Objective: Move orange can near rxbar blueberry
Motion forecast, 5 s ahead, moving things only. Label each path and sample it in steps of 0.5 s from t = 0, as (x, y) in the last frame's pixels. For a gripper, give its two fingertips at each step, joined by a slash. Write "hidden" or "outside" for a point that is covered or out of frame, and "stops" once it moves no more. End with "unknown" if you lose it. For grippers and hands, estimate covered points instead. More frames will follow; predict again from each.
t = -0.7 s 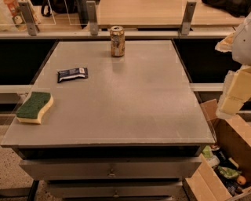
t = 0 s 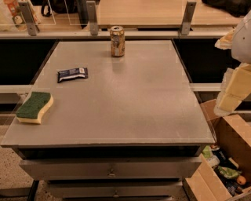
orange can: (118, 41) (118, 41) (118, 41) (118, 41) (118, 41) (118, 41) (118, 41) (118, 41) (118, 41) (117, 41) (112, 41)
robot gripper: (220, 113)/(216, 45) (202, 90)/(208, 28) (185, 67)/(200, 11) (161, 51)/(176, 5) (149, 48)/(166, 5) (140, 51)/(160, 11) (127, 54)/(148, 20) (120, 55)/(141, 26) (113, 55)/(133, 29) (106, 53)/(123, 31) (103, 48)/(113, 33)

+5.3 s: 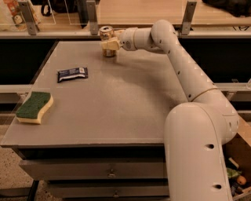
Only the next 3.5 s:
orange can: (108, 42) (105, 39) (100, 38) (96, 44) (94, 50) (94, 54) (94, 57) (94, 59)
robot gripper: (102, 45)/(107, 35) (98, 42)/(104, 32) (93, 42)/(98, 30) (88, 49)/(95, 36) (87, 55)/(93, 42) (87, 60)/(94, 45) (88, 65)/(97, 44) (89, 69)/(101, 42)

